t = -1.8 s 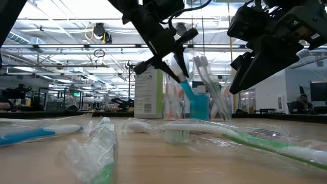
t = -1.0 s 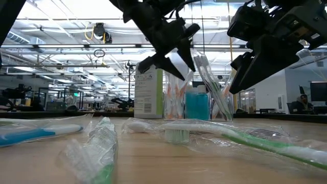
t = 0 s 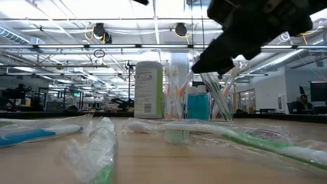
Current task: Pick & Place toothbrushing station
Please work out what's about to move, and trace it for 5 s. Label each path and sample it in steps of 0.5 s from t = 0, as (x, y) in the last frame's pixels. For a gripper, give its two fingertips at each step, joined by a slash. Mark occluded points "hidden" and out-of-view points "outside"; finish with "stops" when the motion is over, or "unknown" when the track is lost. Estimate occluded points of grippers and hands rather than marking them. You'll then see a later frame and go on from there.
wrapped black and white toothbrush: (205, 131) (206, 130) (208, 130) (209, 129) (210, 125) (212, 104) (214, 83) (220, 80) (223, 79) (206, 50) (202, 43)
robot's left gripper: (148, 4)/(146, 2) (134, 2)/(133, 0) (134, 3)/(133, 1) (133, 3)/(133, 2) (133, 3)/(133, 2) (133, 4)/(132, 2) (133, 3)/(133, 2) (133, 3)/(133, 2) (133, 3)/(133, 2) (147, 8)/(147, 6) (192, 39)/(196, 36)
robot's right gripper: (195, 66)/(190, 76) (152, 122)/(153, 124) (149, 122)/(152, 121) (164, 135)/(169, 133) (183, 128)/(183, 128) (195, 39)/(196, 39) (208, 49)/(208, 49) (214, 69)/(214, 69) (220, 70)/(220, 70) (200, 33)/(200, 33) (198, 29)/(198, 29)

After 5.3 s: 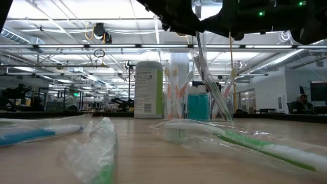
wrapped black and white toothbrush: (202, 45) (202, 45) (186, 57) (173, 68) (170, 60) (169, 61) (168, 76) (166, 82) stops
robot's left gripper: (198, 35)/(203, 31) (199, 36)/(199, 35) (179, 26)/(180, 25) (172, 59)/(172, 59) (173, 61)/(173, 61) (161, 44)/(162, 44) (165, 75)/(167, 74) (151, 70)/(155, 67) (92, 49)/(93, 44) (94, 53)/(93, 51) (93, 62)/(93, 61)
robot's right gripper: (198, 30)/(198, 30) (198, 30)/(198, 31) (203, 38)/(208, 39) (235, 58)/(230, 66) (242, 65)/(236, 73) (242, 66)/(236, 73) (240, 61)/(234, 69) (240, 61)/(234, 69) (232, 63)/(229, 69) (204, 47)/(200, 60) (192, 109)/(194, 123)

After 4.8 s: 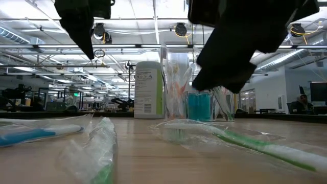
wrapped green and white toothbrush: (244, 142) (245, 144) (243, 137) (225, 70) (217, 54) (218, 73) (221, 83) (223, 88) stops
robot's left gripper: (93, 60)/(93, 59) (93, 62)/(93, 61) (96, 61)/(96, 60) (99, 60)/(99, 58) (106, 57)/(106, 55) (110, 55)/(110, 53) (108, 55)/(108, 53) (91, 59)/(90, 56) (52, 81)/(45, 81) outside outside
robot's right gripper: (191, 77)/(189, 94) (200, 139)/(201, 150) (197, 149)/(197, 150) (202, 45)/(202, 45) (219, 40)/(219, 40) (217, 62)/(217, 62) (224, 72)/(224, 72) (225, 79)/(226, 79) (221, 79)/(226, 80) (218, 80)/(222, 82) (217, 69)/(222, 71)

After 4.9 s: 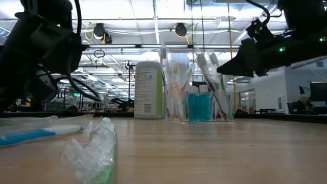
wrapped green and white toothbrush: (13, 123) (27, 118) (97, 72) (155, 39) (198, 13) (209, 4) (205, 2) (206, 2) (215, 2) stops
robot's left gripper: outside (2, 116)/(1, 116) (89, 80)/(87, 81) (165, 43)/(164, 43) (195, 15)/(196, 13) (212, 7)/(213, 6) outside outside outside outside outside
robot's right gripper: (217, 75)/(222, 77) (221, 50)/(224, 54) (221, 43)/(222, 49) (224, 47)/(222, 55) (224, 48)/(221, 53) (227, 32)/(222, 40) (234, 21)/(225, 32) (243, 4)/(232, 20) (217, 1)/(210, 17) (212, 5)/(209, 15) (211, 12)/(210, 13)

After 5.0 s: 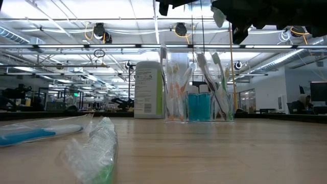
wrapped green and white toothbrush: (213, 2) (202, 4) (201, 3) (197, 5) (193, 8) (190, 10) (177, 18) (128, 1) (153, 7) (183, 31) (179, 63)
robot's left gripper: outside outside (205, 20)/(194, 36) (211, 3)/(199, 22) (217, 13)/(207, 29) (211, 22)/(210, 23) (203, 35)/(203, 36) outside outside (195, 16)/(195, 16) (192, 55)/(192, 55)
robot's right gripper: (211, 12)/(210, 13) (209, 29)/(209, 30) (211, 26)/(211, 27) (211, 29)/(211, 30) (211, 27)/(211, 29) (209, 31)/(209, 33) (209, 36)/(209, 40) (210, 40)/(210, 42) (211, 42)/(210, 44) (209, 36)/(209, 39) (209, 37)/(209, 40)

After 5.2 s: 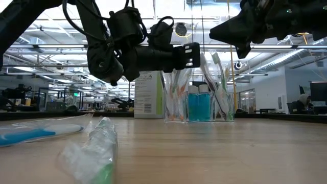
small blue mouthwash bottle: (193, 103) (189, 103) (184, 103) stops
clear plastic toothbrush organizer: (199, 107) (194, 107) (189, 107) stops
wrapped black and white toothbrush: (166, 86) (162, 89) (157, 90) (155, 88) stops
wrapped green and white toothbrush: (223, 86) (219, 86) (214, 85) stops
wrapped green and white toothbrush: (177, 76) (170, 89) (164, 88) stops
robot's left gripper: (188, 58)/(189, 58) (180, 75)/(181, 76) (173, 75)/(175, 75) (158, 51)/(170, 52) (160, 44)/(166, 45) (170, 37)/(175, 38) (165, 22)/(173, 19) (164, 55)/(172, 52) (170, 56)/(170, 56) (169, 56)/(169, 56) (164, 55)/(165, 54)

